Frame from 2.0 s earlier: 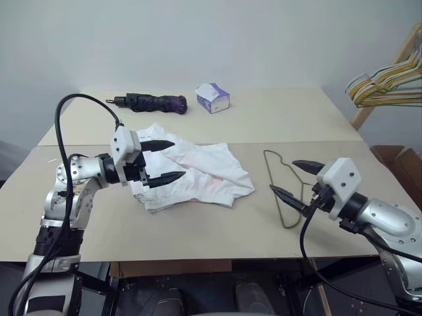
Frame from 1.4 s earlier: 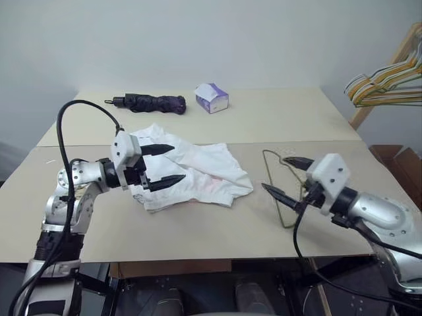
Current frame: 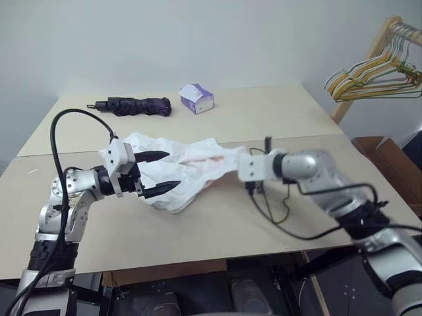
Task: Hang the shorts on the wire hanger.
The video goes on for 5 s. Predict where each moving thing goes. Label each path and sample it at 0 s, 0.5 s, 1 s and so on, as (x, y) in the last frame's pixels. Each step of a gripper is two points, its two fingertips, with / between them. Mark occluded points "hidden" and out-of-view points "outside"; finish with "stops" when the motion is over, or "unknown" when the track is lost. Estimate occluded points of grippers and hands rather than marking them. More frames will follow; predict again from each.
white shorts: (175, 169) (196, 165) (196, 165) (201, 165) (201, 165) (202, 167) (207, 167) (211, 166) (207, 167) (193, 197) (188, 146)
olive green wire hanger: (275, 184) (264, 181) (262, 181) (264, 181) (264, 181) (266, 181) (266, 181) (268, 182) (261, 181) (261, 181) (272, 184)
left gripper: (170, 153)/(181, 182) (171, 151)/(182, 179) (167, 153)/(177, 181) (164, 157)/(173, 184) (163, 163)/(171, 190) (135, 188)/(136, 217) (144, 176)/(144, 194) (149, 180)/(149, 186) (144, 183)/(144, 188) (116, 240)/(117, 245) (125, 136)/(125, 140)
right gripper: (240, 160)/(239, 165) (257, 145)/(254, 159) (241, 154)/(234, 180) (218, 180)/(211, 201) (218, 195)/(216, 199) (230, 189)/(229, 194) (233, 181)/(232, 186) (232, 178)/(231, 183) (234, 180)/(233, 185) (237, 208)/(239, 213) (224, 97)/(225, 102)

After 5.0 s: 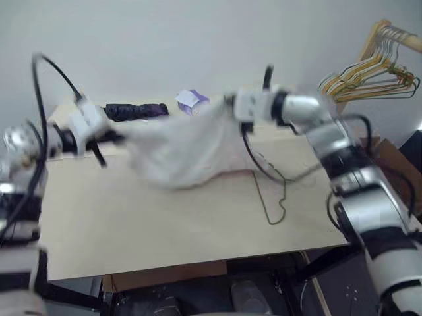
white shorts: (188, 146) (156, 53) (181, 161) (176, 199) (174, 211) (175, 215) (175, 219) (174, 218) (169, 220) (155, 224) (152, 228)
olive green wire hanger: (272, 184) (275, 184) (270, 184) (271, 184) (272, 185) (273, 185) (274, 186) (284, 177) (269, 122) (243, 147) (229, 154)
left gripper: (125, 136)/(125, 140) (58, 8)/(59, 13) (119, 188)/(119, 194) (116, 254)/(120, 269) (130, 247)/(135, 265) (157, 208)/(163, 230) (185, 169)/(191, 196) (184, 166)/(188, 194) (183, 138)/(189, 163) (192, 149)/(191, 171) (196, 171)/(194, 189)
right gripper: (224, 97)/(225, 102) (237, 7)/(235, 13) (234, 165)/(235, 169) (239, 208)/(241, 214) (253, 219)/(252, 226) (272, 212)/(265, 223) (290, 205)/(278, 219) (296, 195)/(290, 202) (299, 147)/(298, 151) (282, 149)/(281, 153) (269, 151)/(269, 154)

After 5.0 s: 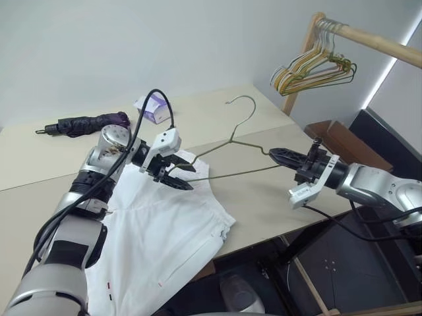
white shorts: (152, 228) (150, 228) (150, 228) (154, 226) (160, 223) (160, 223) (161, 222) (162, 222) (164, 221) (169, 219) (171, 218)
olive green wire hanger: (229, 154) (224, 151) (218, 154) (219, 169) (220, 172) (220, 174) (244, 179) (268, 184) (276, 188) (275, 189) (269, 190)
left gripper: (196, 171)/(194, 189) (191, 179)/(191, 182) (186, 177)/(186, 180) (182, 180)/(182, 184) (181, 182)/(181, 186) (182, 182)/(182, 186) (179, 172)/(180, 185) (175, 162)/(178, 184) (173, 159)/(177, 186) (173, 163)/(176, 191) (171, 166)/(175, 194)
right gripper: (269, 151)/(269, 154) (267, 148)/(267, 151) (256, 150)/(256, 163) (264, 163)/(256, 192) (261, 173)/(256, 200) (253, 192)/(252, 196) (267, 204)/(265, 208) (280, 217)/(279, 220) (284, 227)/(282, 229) (284, 228)/(283, 230) (280, 228)/(279, 231)

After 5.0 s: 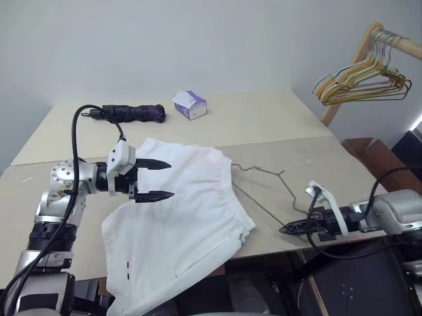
white shorts: (171, 218) (171, 218) (172, 218) (170, 218) (167, 219) (164, 221) (163, 222) (161, 223) (161, 223) (160, 223) (166, 223)
olive green wire hanger: (269, 190) (258, 186) (251, 178) (233, 169) (209, 160) (203, 157) (202, 153) (198, 145) (197, 143) (196, 142) (191, 151)
left gripper: (171, 166)/(175, 194) (171, 166)/(175, 194) (171, 166)/(174, 194) (172, 151)/(172, 180) (173, 133)/(169, 164) (172, 150)/(168, 172) (172, 160)/(171, 171) (169, 166)/(171, 169) (169, 166)/(171, 169) (169, 166)/(171, 170) (165, 173)/(167, 176)
right gripper: (280, 228)/(279, 231) (272, 223)/(272, 226) (262, 211)/(262, 214) (257, 196)/(256, 199) (248, 180)/(247, 184) (249, 175)/(246, 184) (252, 172)/(246, 188) (266, 165)/(256, 187) (232, 194)/(229, 202) (212, 204)/(212, 207) (228, 195)/(228, 197)

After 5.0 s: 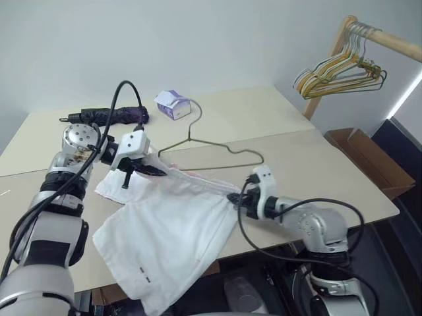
white shorts: (165, 223) (175, 224) (180, 223) (180, 223) (181, 223) (182, 223) (181, 222) (200, 212) (206, 209) (208, 208) (217, 207)
olive green wire hanger: (191, 150) (189, 169) (186, 166) (183, 169) (184, 172) (184, 174) (186, 179) (197, 159) (201, 154) (208, 152) (246, 155)
left gripper: (166, 172)/(167, 175) (162, 185)/(163, 189) (160, 184)/(161, 187) (157, 185)/(158, 187) (156, 183)/(157, 186) (155, 181)/(156, 184) (154, 184)/(156, 187) (165, 170)/(167, 173) (170, 166)/(172, 169) (170, 157)/(173, 163) (160, 109)/(171, 132)
right gripper: (228, 195)/(227, 197) (240, 190)/(239, 192) (245, 187)/(244, 189) (245, 186)/(244, 189) (244, 185)/(244, 188) (244, 185)/(244, 187) (248, 176)/(238, 188) (238, 159)/(225, 181) (236, 160)/(232, 178) (238, 176)/(236, 180) (259, 191)/(257, 194)

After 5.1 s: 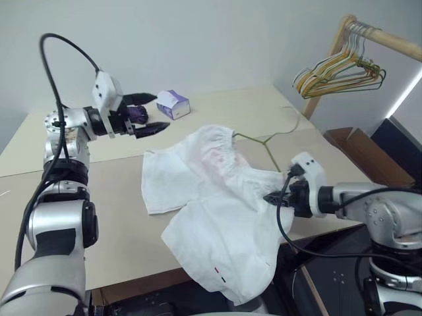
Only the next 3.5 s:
white shorts: (219, 207) (275, 187) (340, 171) (365, 185) (363, 195) (366, 200) (369, 205) (377, 217)
olive green wire hanger: (256, 156) (335, 141) (407, 122) hidden hidden hidden hidden hidden
left gripper: (158, 97)/(170, 124) (183, 79)/(198, 99) (199, 66)/(214, 87) (196, 65)/(211, 87) (192, 76)/(208, 98) (185, 107)/(201, 129) (178, 137)/(194, 160) (171, 150)/(187, 175)
right gripper: (264, 196)/(263, 198) (320, 177)/(319, 181) (380, 156)/(379, 161) (401, 157)/(405, 167) (369, 156)/(374, 171) (343, 136)/(333, 151) (317, 115)/(291, 131) (280, 117)/(256, 138)

